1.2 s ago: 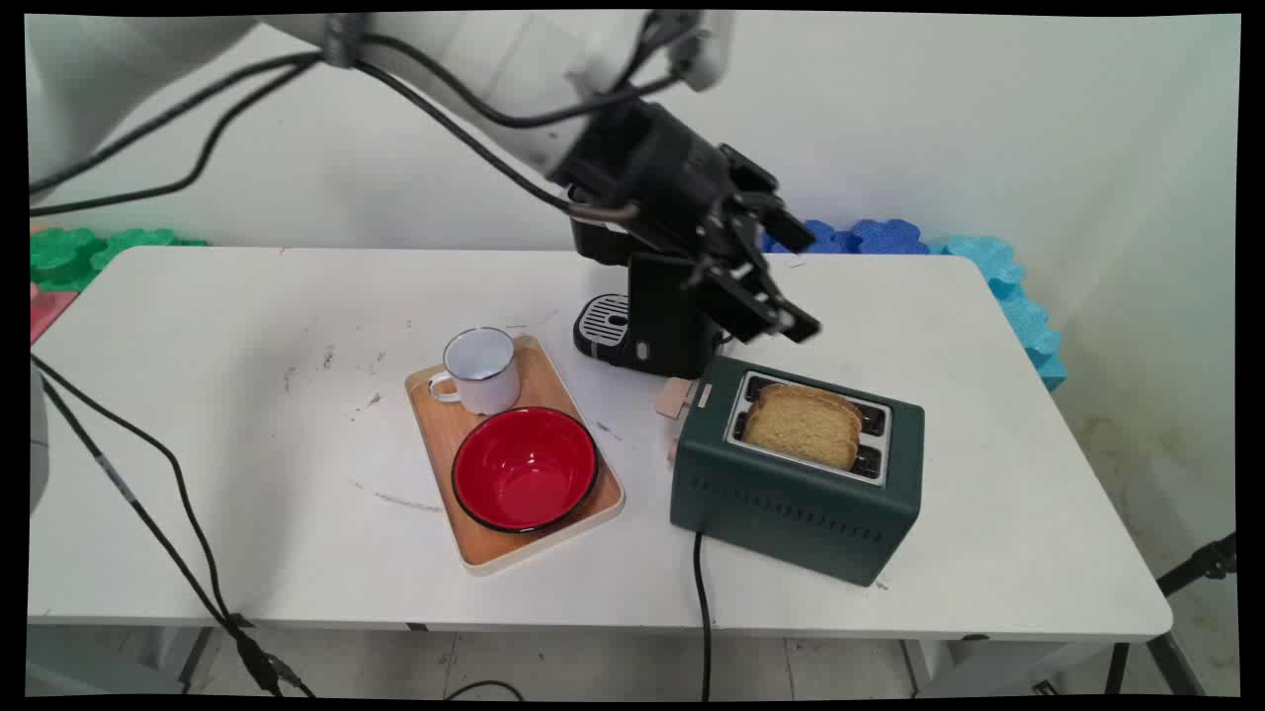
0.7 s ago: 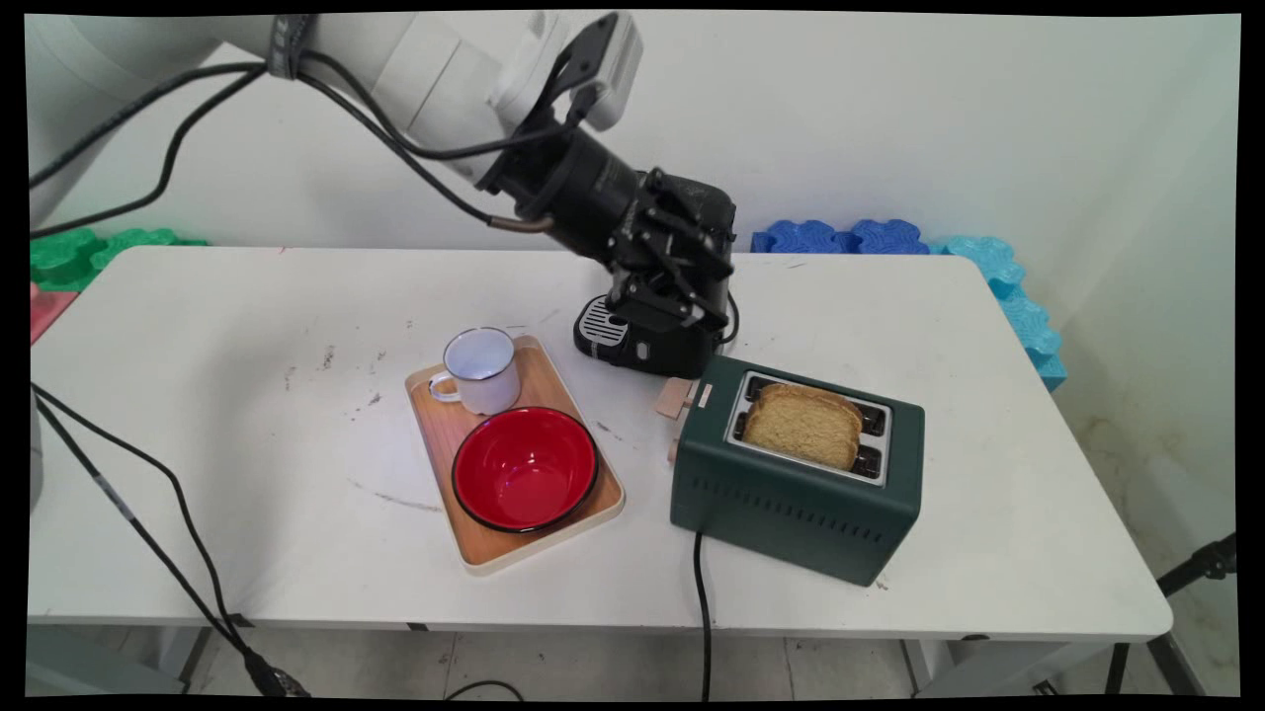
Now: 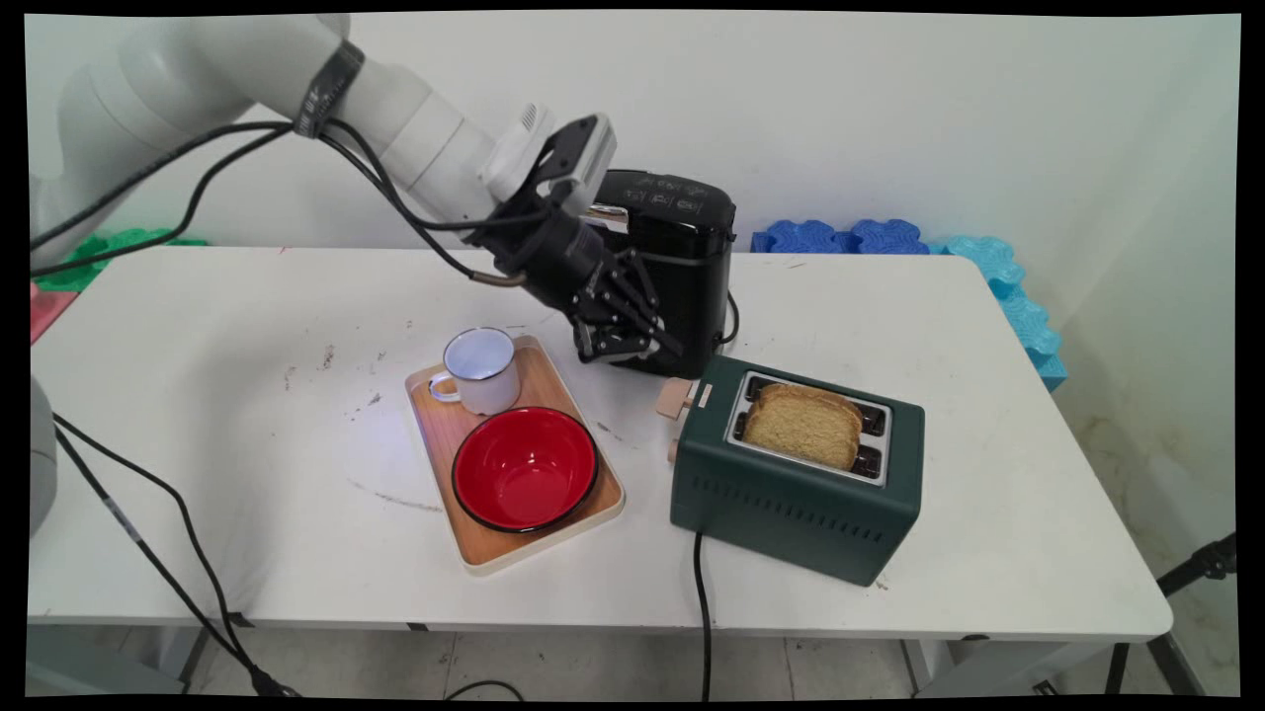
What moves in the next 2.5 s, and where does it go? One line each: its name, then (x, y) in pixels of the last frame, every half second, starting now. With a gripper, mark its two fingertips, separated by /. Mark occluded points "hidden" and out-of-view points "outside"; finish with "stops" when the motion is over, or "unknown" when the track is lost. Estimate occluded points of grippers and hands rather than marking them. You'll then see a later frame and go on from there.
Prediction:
beige toaster lever: (674, 397) (674, 397) (674, 400) (674, 409) (674, 419) (674, 425)
black robot gripper: (674, 354)/(676, 348) (672, 376)/(673, 370) (674, 392)/(676, 386) (681, 401)/(683, 395) (678, 411)/(680, 405) (678, 417)/(682, 411)

